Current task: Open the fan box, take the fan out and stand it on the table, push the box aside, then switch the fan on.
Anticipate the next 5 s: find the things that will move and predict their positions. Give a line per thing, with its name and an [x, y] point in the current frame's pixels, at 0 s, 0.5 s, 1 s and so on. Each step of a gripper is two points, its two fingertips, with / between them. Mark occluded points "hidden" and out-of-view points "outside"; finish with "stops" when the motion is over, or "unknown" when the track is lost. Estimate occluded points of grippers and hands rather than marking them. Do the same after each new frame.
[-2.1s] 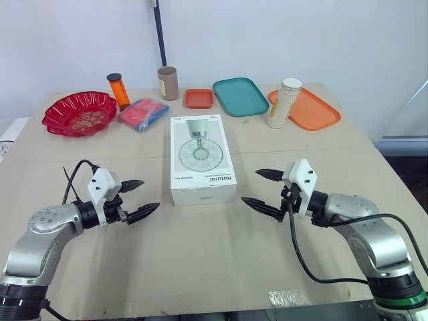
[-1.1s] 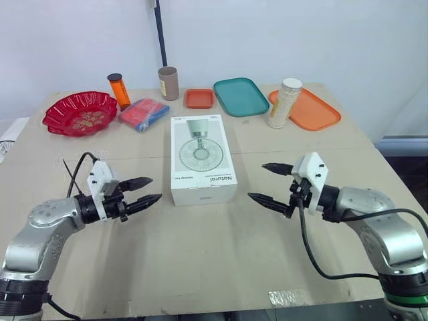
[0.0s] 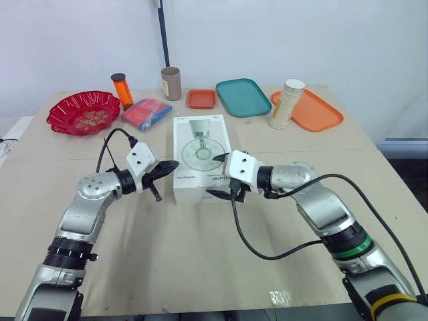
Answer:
left gripper: [179, 162]/[179, 165] [179, 163]/[179, 165] [181, 164]/[181, 166] [183, 162]/[183, 164] [177, 151]/[178, 153] [160, 156]/[160, 158] [167, 152]/[167, 155] [161, 141]/[162, 143] [169, 146]/[169, 148] [176, 152]/[176, 154] [182, 157]/[182, 159]
right gripper: [212, 159]/[205, 191] [210, 156]/[202, 187] [213, 151]/[205, 182] [227, 137]/[216, 166] [253, 117]/[232, 135] [250, 151]/[234, 168] [249, 150]/[232, 169] [262, 146]/[244, 167] [242, 149]/[227, 173] [221, 152]/[211, 179] [204, 154]/[197, 183]

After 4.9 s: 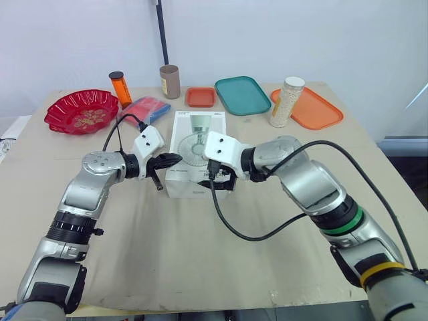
left gripper: [182, 156]/[182, 159] [182, 157]/[182, 159] [184, 159]/[184, 160] [185, 160]/[185, 162] [184, 160]/[184, 162] [182, 163]/[182, 165] [182, 164]/[182, 166] [181, 167]/[181, 169] stops
right gripper: [205, 154]/[197, 183] [202, 154]/[195, 182] [201, 152]/[194, 181] [213, 127]/[205, 152] [227, 145]/[216, 175] [229, 167]/[218, 195] [229, 190]/[223, 222] [232, 192]/[225, 221] [227, 188]/[219, 214] [222, 189]/[213, 215] [220, 189]/[211, 215]

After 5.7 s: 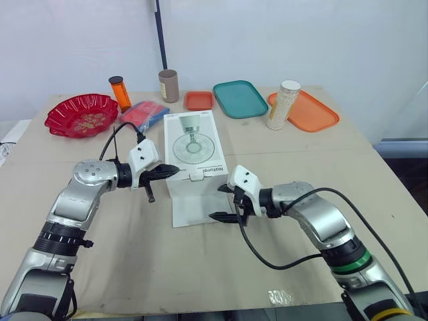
left gripper: [179, 169]/[179, 171] [179, 169]/[179, 171] [179, 169]/[179, 171] [180, 166]/[180, 168] [182, 164]/[182, 166] [183, 163]/[183, 165] [175, 161]/[175, 163] [177, 162]/[177, 164] [181, 163]/[181, 165] stops
right gripper: [217, 189]/[209, 215] [225, 194]/[215, 218] [226, 190]/[215, 212] [225, 188]/[215, 210] [225, 186]/[215, 210] [219, 188]/[208, 214] [207, 171]/[198, 199] [206, 165]/[195, 190] [207, 162]/[193, 183] [198, 171]/[197, 174] [210, 173]/[209, 175]

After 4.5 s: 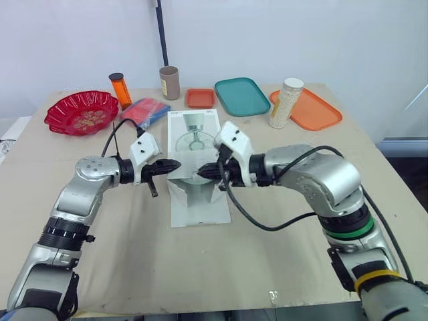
left gripper: [181, 162]/[181, 165] [181, 162]/[181, 164] [181, 161]/[181, 163] [180, 161]/[180, 163] [177, 161]/[177, 163] [177, 160]/[177, 162] [178, 160]/[178, 162] [179, 161]/[179, 163] [184, 184]/[184, 186] [165, 187]/[165, 189] [164, 187]/[164, 189]
right gripper: [198, 171]/[197, 174] [210, 173]/[209, 175] [221, 174]/[220, 176] [222, 171]/[221, 173] [220, 170]/[219, 172] [223, 177]/[223, 179] [215, 168]/[214, 170] [209, 160]/[209, 162] stops

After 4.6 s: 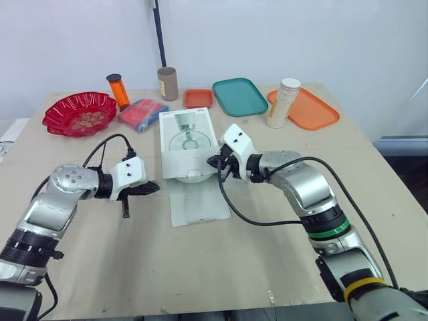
white cardboard fan box: [193, 157] [194, 157] [194, 157] [194, 156] [196, 152] [196, 151] stops
mint green desk fan: [192, 158] [193, 158] [194, 158] [194, 156] [197, 152] [197, 152] stops
left gripper: [160, 187]/[160, 189] [165, 188]/[165, 190] [170, 188]/[171, 190] [175, 183]/[175, 185] [172, 171]/[172, 173] [169, 191]/[172, 197] [168, 192]/[181, 198] [182, 181]/[189, 186] [191, 174]/[189, 181] [194, 170]/[191, 178] [196, 163]/[192, 172]

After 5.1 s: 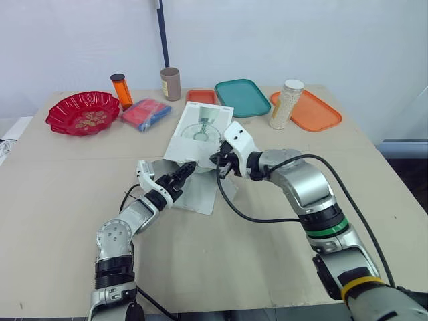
mint green desk fan: [200, 150] [200, 150] [200, 150] [199, 151] [191, 167] [190, 169] [190, 170] [188, 177] [182, 186] [177, 192] [171, 194]
left gripper: [196, 162]/[192, 171] [194, 162]/[191, 171] [193, 162]/[191, 171] [193, 165]/[191, 171] [183, 187]/[182, 191] [187, 177]/[183, 188] [189, 173]/[184, 188] [184, 185]/[179, 197] [176, 197]/[172, 211] [172, 206]/[168, 222] [160, 216]/[156, 230]

